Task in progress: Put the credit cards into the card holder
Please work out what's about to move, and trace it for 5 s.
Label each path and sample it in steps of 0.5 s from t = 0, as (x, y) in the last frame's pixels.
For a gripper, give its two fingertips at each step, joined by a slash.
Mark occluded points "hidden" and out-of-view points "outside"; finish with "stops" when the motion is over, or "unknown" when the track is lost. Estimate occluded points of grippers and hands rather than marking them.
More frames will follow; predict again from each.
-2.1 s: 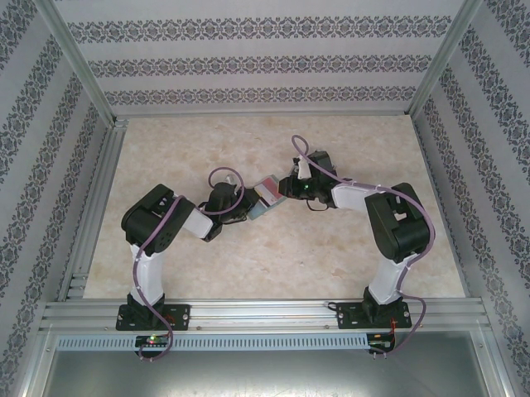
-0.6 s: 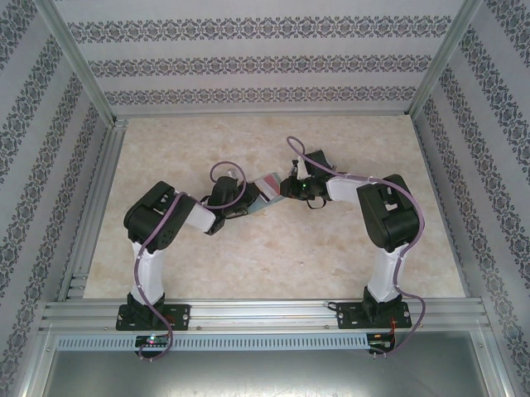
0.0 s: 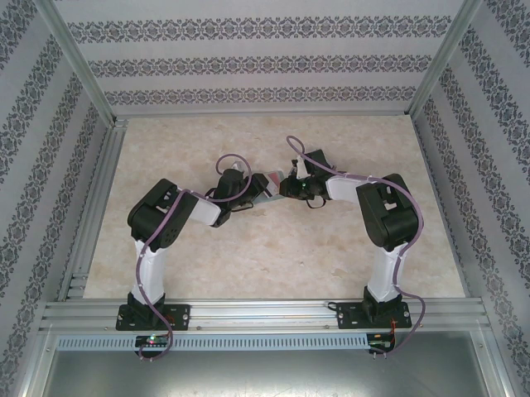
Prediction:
robot's left gripper: (262, 185)/(267, 180) (254, 189)/(260, 184) (256, 189)/(257, 188) (254, 189)/(259, 185) (252, 187)/(259, 183) (256, 184)/(262, 181) (250, 180)/(258, 176) (250, 185)/(259, 182) (251, 189)/(259, 186) (257, 188)/(265, 184) (260, 188)/(266, 186)

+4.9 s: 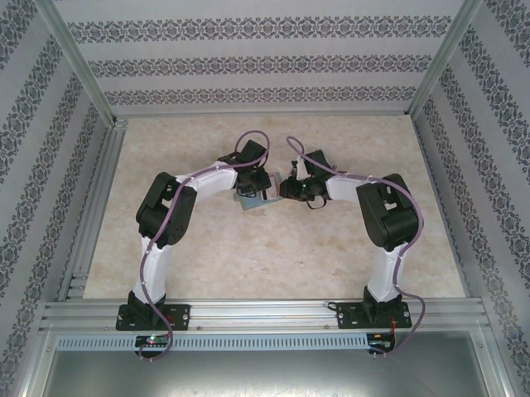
robot's left gripper: (260, 188)/(266, 186) (256, 190)/(265, 186) (248, 193)/(257, 189) (242, 196)/(247, 194) (242, 197)/(246, 195) (242, 197)/(246, 195) (242, 197)/(246, 195) (242, 197)/(245, 196) (242, 197)/(245, 196) (239, 197)/(245, 194) (238, 172)/(243, 170)
robot's right gripper: (280, 193)/(286, 194) (280, 193)/(286, 194) (281, 189)/(287, 190) (258, 204)/(264, 204) (255, 207)/(261, 207) (268, 195)/(274, 195) (260, 188)/(266, 188) (255, 191)/(261, 191) (261, 188)/(267, 188) (261, 185)/(267, 184) (274, 204)/(280, 205)

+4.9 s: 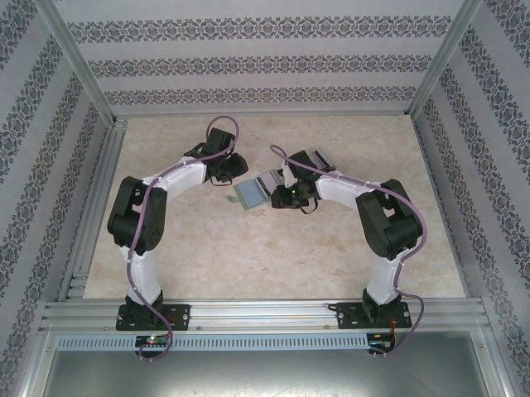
teal card holder: (259, 189) (256, 190) (253, 192) (252, 193) (252, 194) (250, 198) (247, 204) stops
white card with black stripe: (267, 184) (260, 184) (256, 184) (253, 186) (254, 187) (254, 193) (253, 202) stops
robot's left gripper: (238, 172)/(244, 170) (232, 195)/(235, 194) (231, 199)/(233, 198) (231, 208)/(234, 207) (230, 207)/(233, 206) (223, 199)/(226, 198) (222, 190)/(225, 189) (242, 171)/(248, 169) (293, 173)/(300, 171) (296, 174)/(303, 172) (297, 176)/(304, 174)
robot's right gripper: (274, 205)/(280, 205) (273, 196)/(279, 197) (271, 192)/(277, 193) (269, 185)/(275, 185) (260, 163)/(266, 164) (267, 191)/(274, 191) (281, 183)/(288, 183) (327, 160)/(335, 162) (327, 153)/(335, 156) (324, 156)/(332, 158) (315, 157)/(324, 159)

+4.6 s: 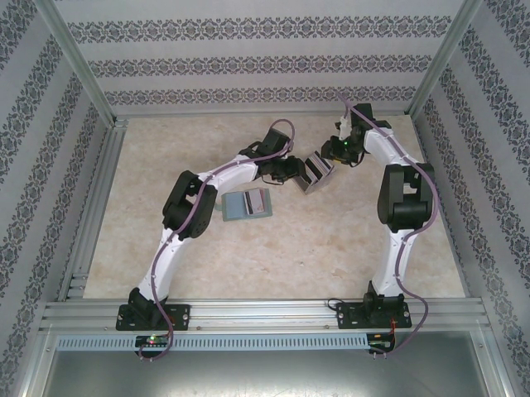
pale pink patterned card: (323, 160) (323, 160) (323, 160) (323, 160) (323, 160) (323, 158) (320, 151) (306, 150) (273, 182) (256, 203) (253, 206)
robot's left gripper: (296, 175)/(303, 173) (297, 176)/(304, 174) (297, 176)/(304, 174) (297, 176)/(304, 174) (297, 176)/(304, 174) (297, 176)/(304, 174) (296, 177)/(303, 174) (271, 171)/(279, 168) (230, 191)/(238, 188) (218, 204)/(225, 201) (219, 209)/(224, 207)
robot's right gripper: (323, 157)/(331, 159) (315, 158)/(324, 160) (315, 158)/(324, 160) (316, 157)/(325, 159) (319, 157)/(324, 158) (325, 154)/(326, 155) (331, 142)/(332, 142) (311, 146)/(312, 147) (272, 180)/(273, 181) (259, 196)/(260, 196) (256, 200)/(257, 201)

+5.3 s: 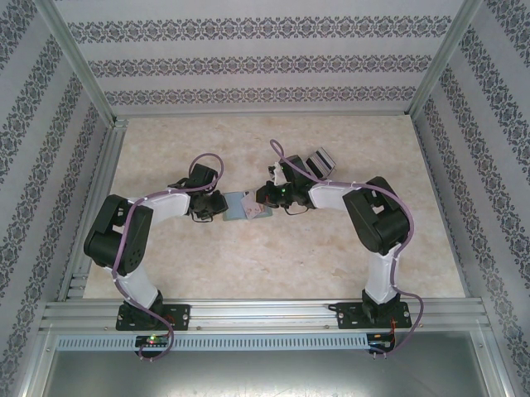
pale pink patterned card: (252, 205) (251, 201) (248, 203) (245, 203) (243, 203) stops
robot's left gripper: (220, 209)/(224, 208) (221, 209)/(224, 208) (221, 209)/(224, 208) (222, 209)/(223, 209) (222, 209)/(223, 209) (223, 209)/(223, 209) (223, 209)/(223, 209) (221, 210)/(222, 210) (225, 207)/(225, 207) (218, 202)/(226, 198) (209, 206)/(220, 201)
robot's right gripper: (255, 200)/(256, 200) (253, 196)/(254, 197) (251, 197)/(252, 197) (245, 200)/(246, 200) (247, 199)/(248, 199) (246, 199)/(246, 199) (242, 200)/(244, 200) (243, 193)/(251, 194) (243, 200)/(248, 200) (239, 201)/(247, 201) (240, 204)/(247, 204)

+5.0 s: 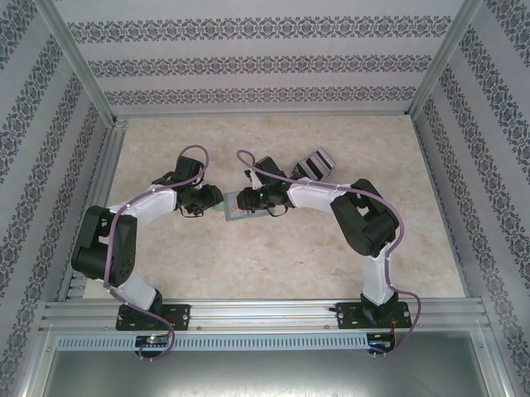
robot's left gripper: (209, 206)/(220, 200) (224, 203)/(224, 203) (223, 196)/(224, 196) (223, 193)/(223, 193) stops
robot's right gripper: (240, 204)/(247, 204) (238, 204)/(245, 203) (236, 204)/(246, 204) (231, 200)/(243, 201) (230, 199)/(244, 201) (231, 199)/(244, 201) (231, 199)/(244, 201) (234, 201)/(245, 201) stops

